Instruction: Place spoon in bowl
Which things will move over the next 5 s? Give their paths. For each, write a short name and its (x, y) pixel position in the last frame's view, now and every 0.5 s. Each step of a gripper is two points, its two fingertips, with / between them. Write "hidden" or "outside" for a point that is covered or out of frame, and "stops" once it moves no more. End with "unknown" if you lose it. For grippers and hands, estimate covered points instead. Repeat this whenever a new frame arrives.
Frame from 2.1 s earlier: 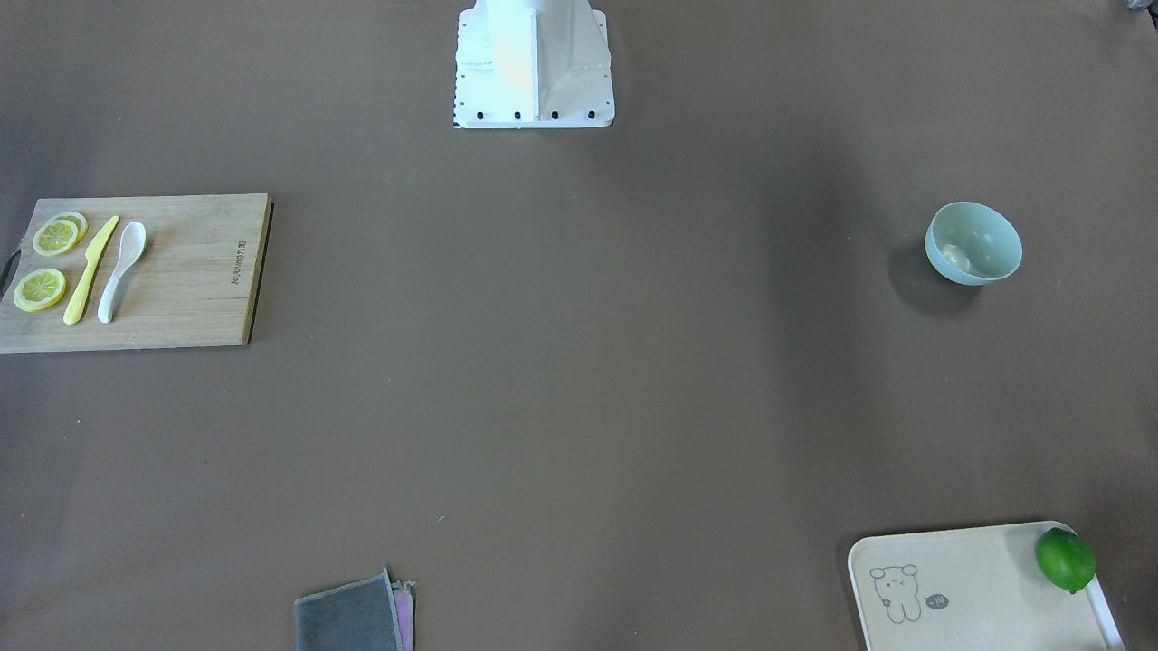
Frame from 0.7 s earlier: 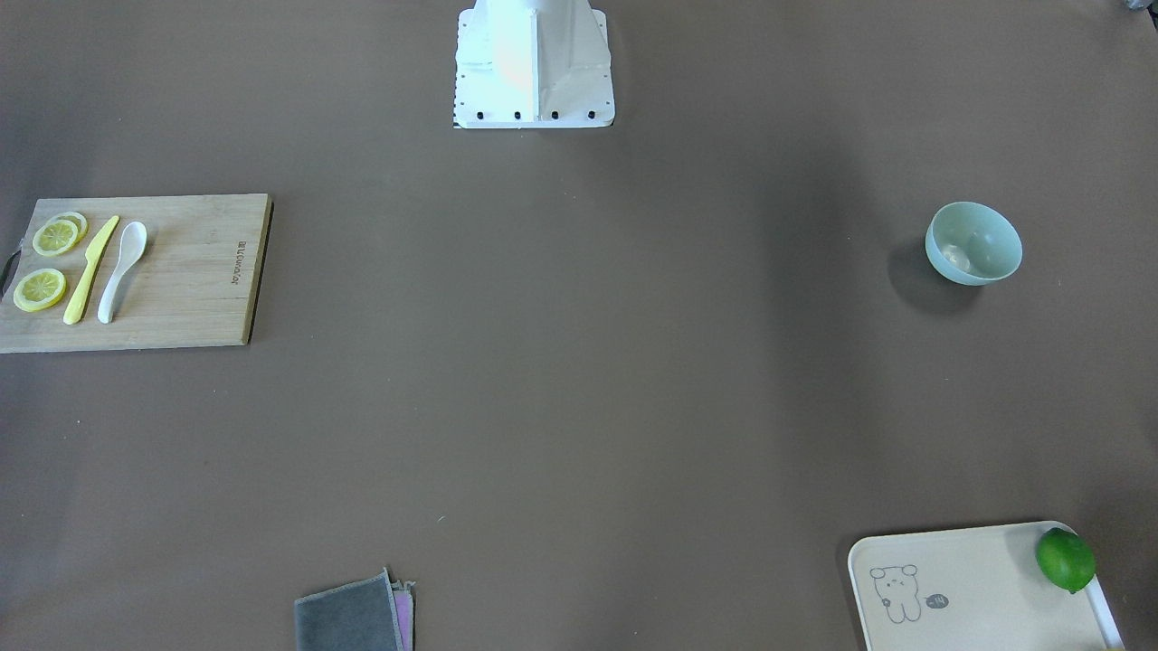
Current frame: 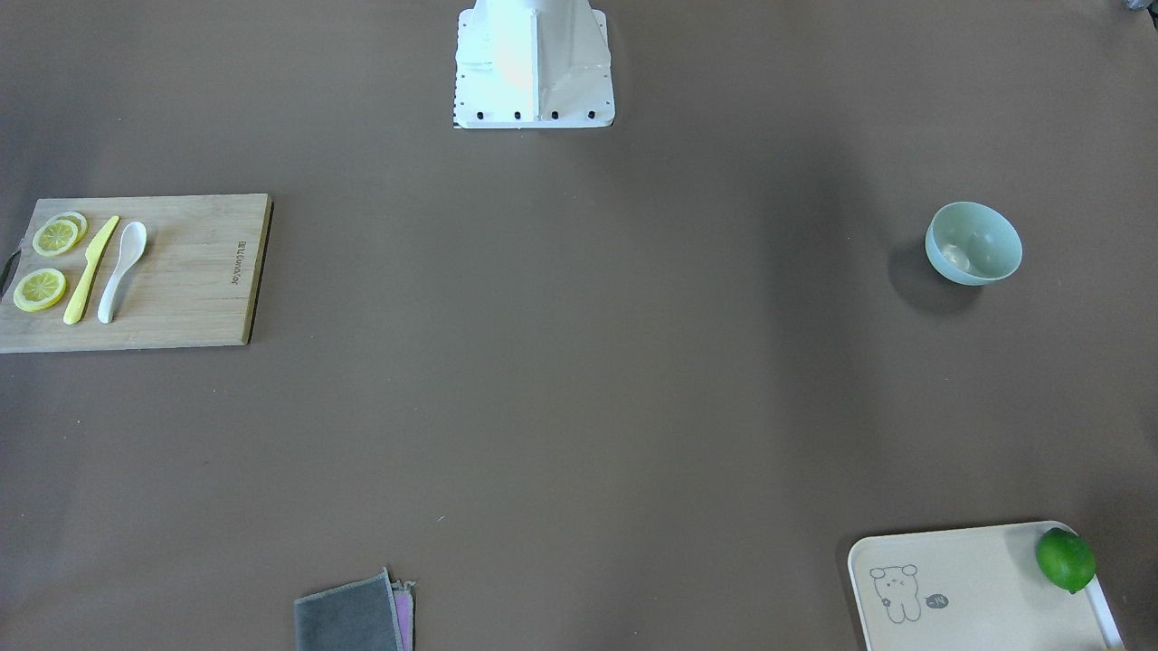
robot's left gripper: outside outside outside outside outside outside/(1134, 255) (1105, 282)/(1048, 262) (1071, 277)/(1016, 261) (1055, 266)/(1004, 249) (1048, 266)/(1005, 250) (1024, 264)/(1000, 255)

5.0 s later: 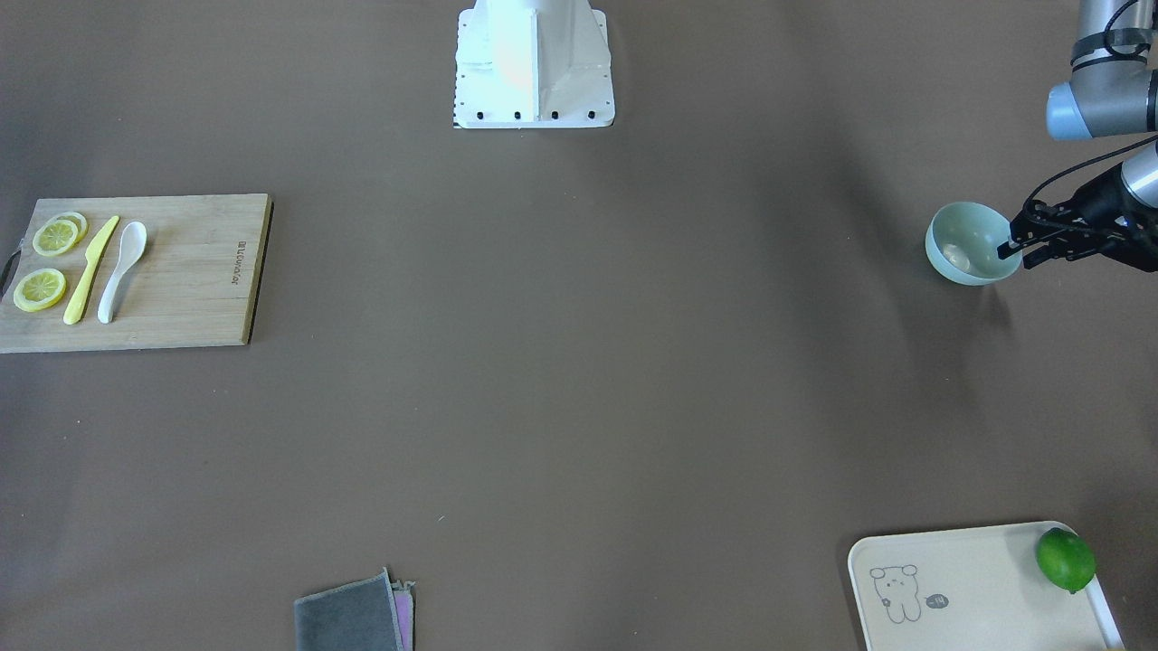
light green bowl: (973, 244) (953, 238) (933, 231) (851, 246) (708, 281) (565, 316) (547, 312) (536, 309) stops
robot's left gripper: (1024, 264)/(1000, 255) (1004, 259)/(1002, 258) (979, 245)/(977, 244) (904, 268)/(902, 268) (716, 326)/(713, 326) (615, 316)/(613, 316) (595, 312)/(592, 312) (621, 298)/(576, 292) (671, 301)/(605, 292) (696, 315)/(628, 305) (700, 318)/(631, 307)
robot's right gripper: outside outside outside outside outside outside (3, 257)/outside (41, 256)/outside (66, 280)/outside (109, 310)/(39, 310) (120, 303)/(73, 303)

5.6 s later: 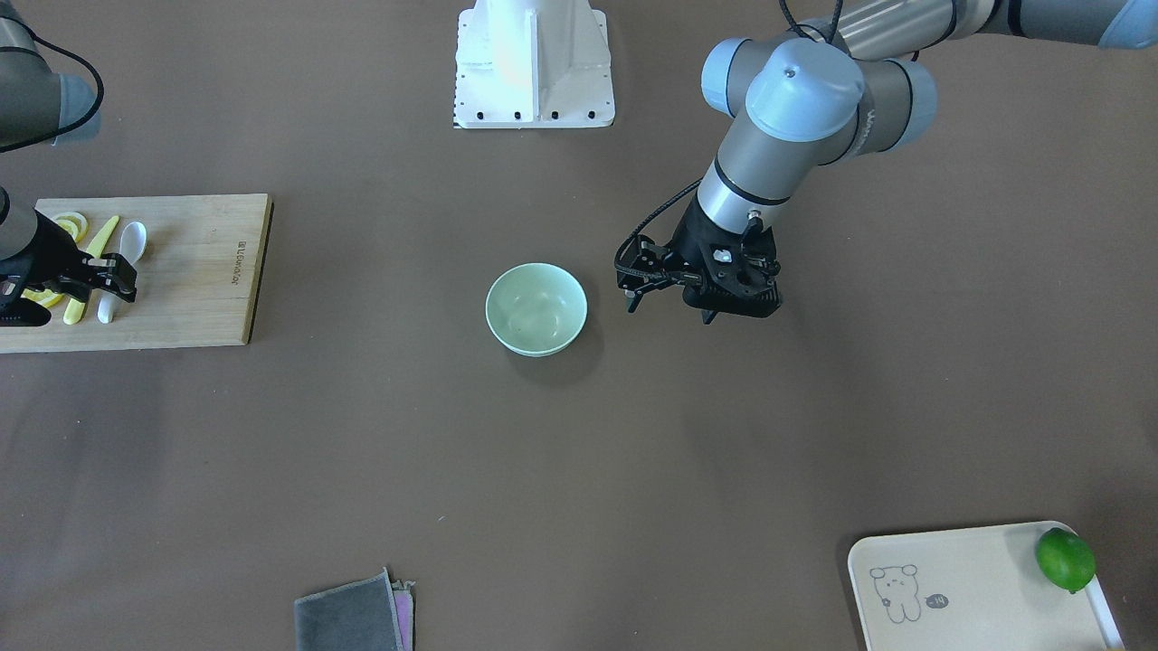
white spoon: (123, 268) (123, 268) (170, 268) (223, 268) (275, 268) (375, 292) (484, 321) (530, 333) (535, 333) stops
robot's left gripper: (702, 319)/(633, 308) (704, 320)/(635, 309) (707, 321)/(637, 310) (726, 328)/(656, 316) (919, 349)/(843, 335) (1105, 346)/(1028, 345) outside/(1094, 327) outside/(1124, 328) outside/(1126, 334) outside/(1125, 333) outside/(1123, 321)
robot's right gripper: (134, 297)/(90, 297) (133, 293)/(91, 293) (121, 292)/(112, 292) (131, 274)/(125, 275) (250, 293)/(244, 294) (419, 321)/(412, 321) (517, 340)/(509, 341) (544, 345)/(537, 346) (548, 334)/(542, 335) (562, 333)/(513, 340) (352, 323)/(270, 344)

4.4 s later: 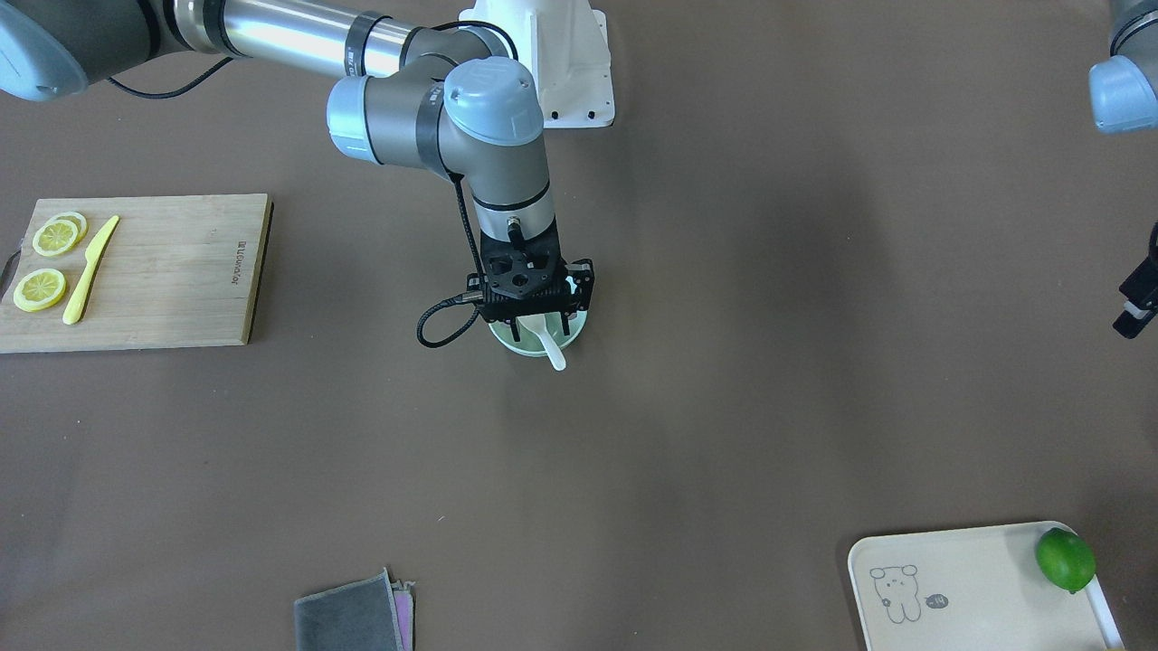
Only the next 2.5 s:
robot's left gripper: outside/(1125, 333) outside/(1123, 323) outside/(1130, 313) outside/(1133, 306) outside outside
robot's right gripper: (565, 333)/(519, 339) (391, 324)/(311, 344) (77, 315)/outside outside outside outside

